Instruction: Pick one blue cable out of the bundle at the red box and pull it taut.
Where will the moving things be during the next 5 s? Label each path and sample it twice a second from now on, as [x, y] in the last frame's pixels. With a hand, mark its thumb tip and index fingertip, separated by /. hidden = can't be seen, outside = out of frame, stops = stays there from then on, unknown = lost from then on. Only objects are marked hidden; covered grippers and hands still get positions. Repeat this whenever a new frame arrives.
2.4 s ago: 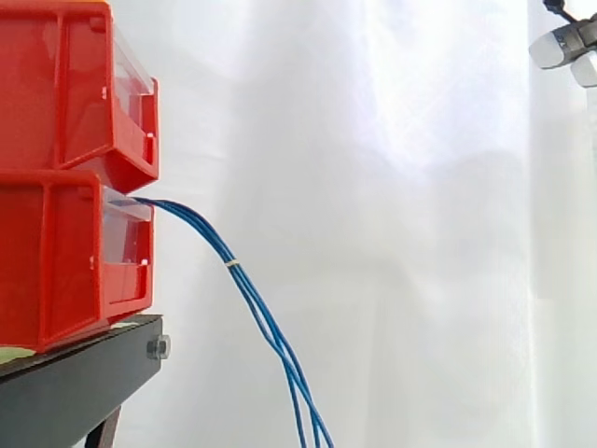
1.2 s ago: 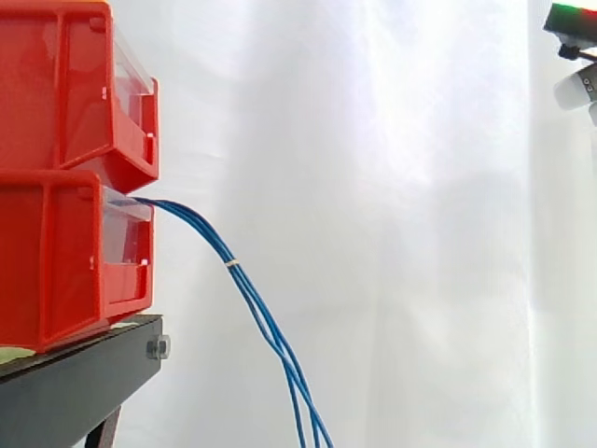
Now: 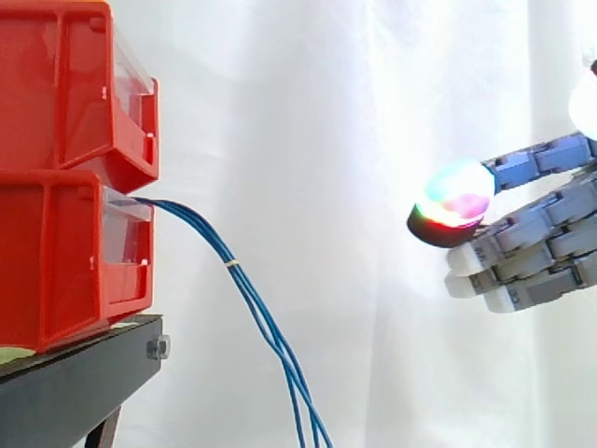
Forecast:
blue cable with tape mark: [255, 295] [254, 295] [254, 295] [254, 295] [254, 295] [254, 295] [254, 295] [254, 296] [257, 295] [273, 288] [283, 284]
plain blue cable: [246, 298] [246, 298] [246, 298] [246, 298] [246, 298] [246, 298] [246, 298] [245, 298] [249, 297] [264, 293] [271, 289]
plain blue cable: [249, 293] [249, 293] [249, 293] [249, 293] [249, 293] [249, 293] [249, 293] [248, 293] [251, 291] [262, 281] [272, 277]
robot hand with glowing fingertips: [580, 112]/[440, 200] [488, 175]/[371, 252] [396, 238]/[301, 304] [303, 301]/[231, 357] [273, 291]/[217, 345] [252, 267]/[206, 318] [245, 267]/[208, 305] [243, 277]/[209, 308] [241, 271]/[207, 300] [239, 246]/[203, 274] [256, 256]/[217, 274]

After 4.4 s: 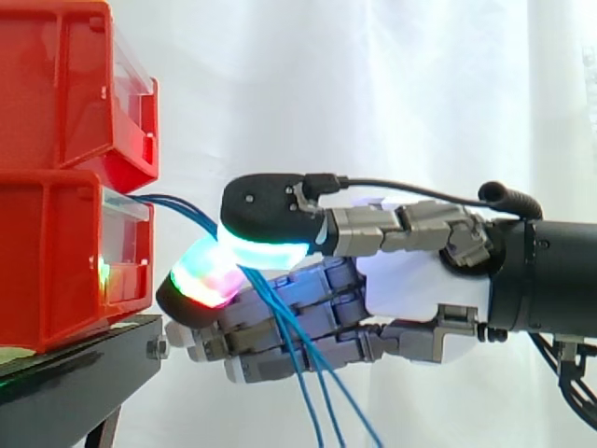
blue cable with tape mark: [271, 289] [281, 285] [291, 280] [293, 274] [296, 270] [303, 268] [310, 265] [318, 259] [327, 253] [330, 249] [324, 250]
plain blue cable: [263, 294] [270, 290] [276, 286] [281, 280] [286, 275] [291, 273] [296, 270] [296, 272] [296, 273] [288, 276] [267, 280]
plain blue cable: [260, 282] [270, 278] [280, 273] [284, 270] [289, 267] [297, 264] [305, 261] [312, 258] [319, 254] [321, 252] [315, 251]
robot hand with glowing fingertips: [235, 245]/[201, 273] [253, 254]/[214, 274] [270, 263]/[228, 274] [280, 250]/[235, 274] [281, 238]/[239, 270] [279, 237]/[242, 264] [276, 237]/[245, 258] [281, 234]/[249, 252] [287, 231]/[253, 247] [287, 223]/[256, 244] [281, 208]/[258, 245]

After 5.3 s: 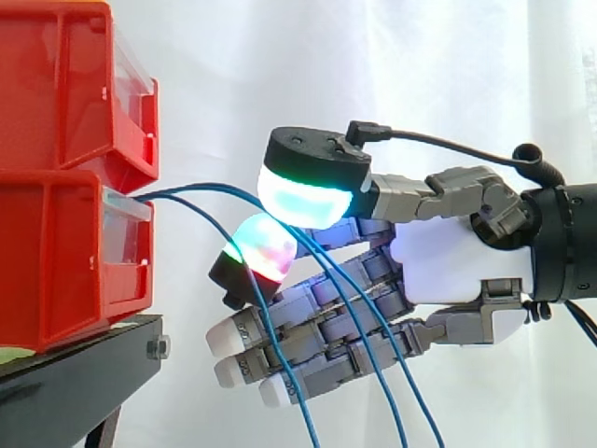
blue cable with tape mark: [321, 250] [321, 251] [319, 251] [315, 251] [318, 250] [319, 250] [318, 250] [321, 251] [328, 252] [336, 253] [355, 244]
plain blue cable: [312, 251] [306, 252] [301, 254] [298, 256] [301, 254] [272, 272] [251, 286] stops
robot hand with glowing fingertips: [277, 199]/[259, 245] [282, 214]/[259, 245] [284, 215]/[257, 245] [283, 193]/[254, 245] [278, 210]/[260, 246] [281, 197]/[262, 246] [280, 182]/[262, 246] [277, 188]/[264, 245] [276, 200]/[267, 245] [281, 203]/[274, 247] [303, 198]/[297, 239]

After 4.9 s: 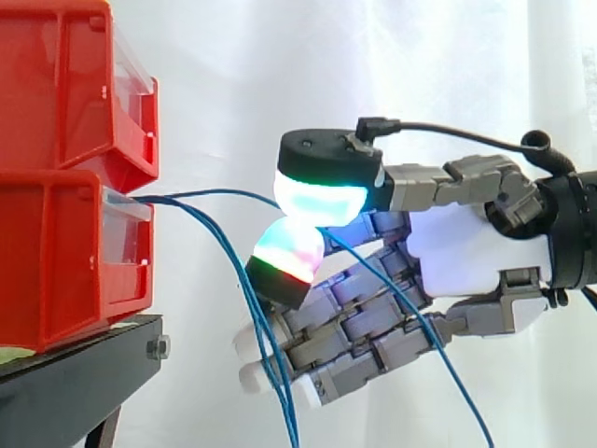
blue cable with tape mark: [351, 251] [371, 215] [392, 179] [384, 183] [382, 180] [382, 175] stops
robot hand with glowing fingertips: [294, 202]/[287, 244] [338, 182]/[334, 223] [382, 161]/[381, 203] [437, 178]/[428, 220] [460, 181]/[446, 223] [459, 175]/[444, 217] stops

